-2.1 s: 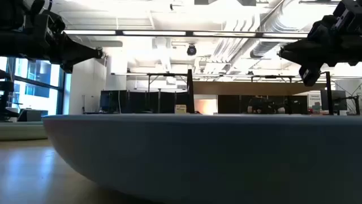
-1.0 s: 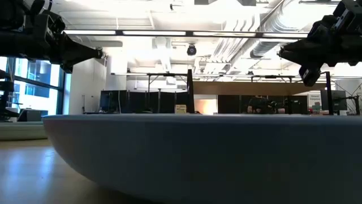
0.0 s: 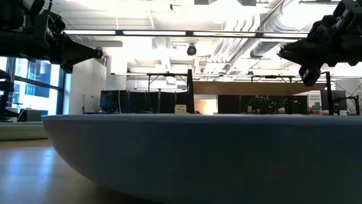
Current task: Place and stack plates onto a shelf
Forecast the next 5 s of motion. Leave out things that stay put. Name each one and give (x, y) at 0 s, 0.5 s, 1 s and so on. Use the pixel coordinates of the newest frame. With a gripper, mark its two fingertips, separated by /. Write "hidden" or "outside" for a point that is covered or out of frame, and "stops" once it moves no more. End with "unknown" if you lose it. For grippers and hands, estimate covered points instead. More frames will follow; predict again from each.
robot's left gripper: (98, 54)/(98, 54) (99, 55)/(99, 54) (99, 43)/(99, 43) (99, 42)/(99, 42) (98, 36)/(98, 36) (92, 1)/(92, 0) outside outside outside (121, 3)/(121, 3) (120, 7)/(120, 7)
robot's right gripper: (284, 51)/(282, 56) (284, 51)/(282, 56) (284, 51)/(282, 56) (283, 50)/(280, 55) (282, 48)/(281, 53) (289, 9)/(286, 15) outside outside (292, 29)/(292, 39) (294, 55)/(300, 63) (289, 87)/(299, 94)

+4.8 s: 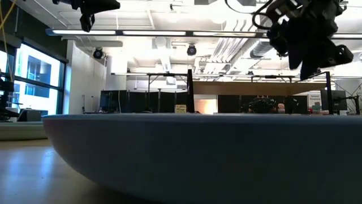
robot's left gripper: (120, 7)/(120, 6) (117, 16)/(117, 16) (115, 23)/(115, 23) stops
robot's right gripper: (293, 73)/(301, 81) (291, 106)/(300, 111) (289, 126)/(300, 129) (291, 135)/(301, 137) (295, 133)/(295, 133) (288, 103)/(288, 103) (278, 78)/(278, 78) (260, 86)/(266, 88) (273, 120)/(281, 119) (275, 131)/(283, 129) (284, 136)/(290, 135)

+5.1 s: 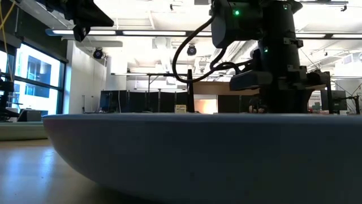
beige plate: hidden hidden (321, 108) (310, 87) (295, 62) (284, 46) (278, 45) (272, 45) (272, 50) (277, 62) (277, 69)
robot's left gripper: (114, 25)/(114, 25) (114, 25)/(114, 25) (114, 25)/(114, 25) (114, 25)/(114, 25) (114, 25)/(114, 25) (114, 24)/(114, 24) (115, 22)/(115, 21) (116, 23)/(116, 23) (116, 24)/(116, 24) (118, 27)/(118, 27) (124, 27)/(124, 27)
robot's right gripper: (287, 136)/(289, 135) (296, 134)/(296, 134) (294, 111)/(294, 111) (288, 80)/(288, 80) (276, 40)/(276, 40) (245, 24)/(245, 24) (239, 21)/(239, 21) (243, 19)/(243, 19) (269, 40)/(269, 40) (276, 57)/(276, 57) (272, 60)/(272, 60)

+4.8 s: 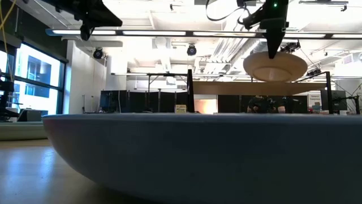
beige plate: (275, 67) (279, 72) (281, 75) stops
robot's right gripper: (271, 59)/(271, 59) (273, 66)/(273, 66) (276, 71)/(276, 71) (278, 72)/(278, 72) (276, 73)/(276, 73) (273, 74)/(273, 74) (274, 73)/(274, 73) (274, 74)/(274, 74) (273, 74)/(273, 74) stops

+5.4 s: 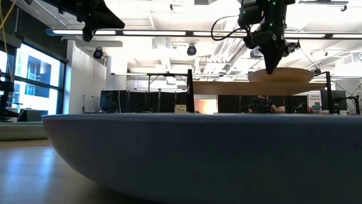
robot's left gripper: (125, 27)/(125, 27) (125, 27)/(125, 27) (125, 27)/(125, 27) (125, 27)/(125, 27) (125, 27)/(125, 27) (125, 27)/(125, 27) (124, 29)/(125, 29) (129, 31)/(129, 31) (134, 45)/(134, 45) (140, 60)/(140, 60) (147, 59)/(147, 59)
robot's right gripper: (269, 75)/(269, 75) (269, 74)/(271, 75) (266, 65)/(270, 66) (252, 47)/(255, 51) (252, 34)/(255, 41) (251, 23)/(256, 31) (251, 20)/(259, 28) (252, 14)/(262, 22) (248, 9)/(258, 17) stops

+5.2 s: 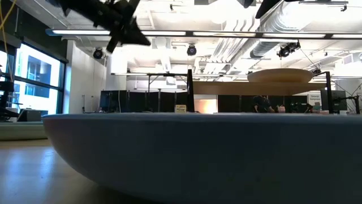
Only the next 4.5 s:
robot's left gripper: (151, 43)/(151, 43) (157, 12)/(157, 12) outside outside (154, 25)/(154, 25) (149, 41)/(151, 39) (149, 74)/(149, 73) (145, 102)/(145, 103) (142, 116)/(141, 117) (142, 120)/(140, 121)
robot's right gripper: (247, 10)/(256, 18) (248, 10)/(256, 18) (247, 11)/(252, 18) (244, 16)/(247, 20) (244, 21)/(247, 24) stops

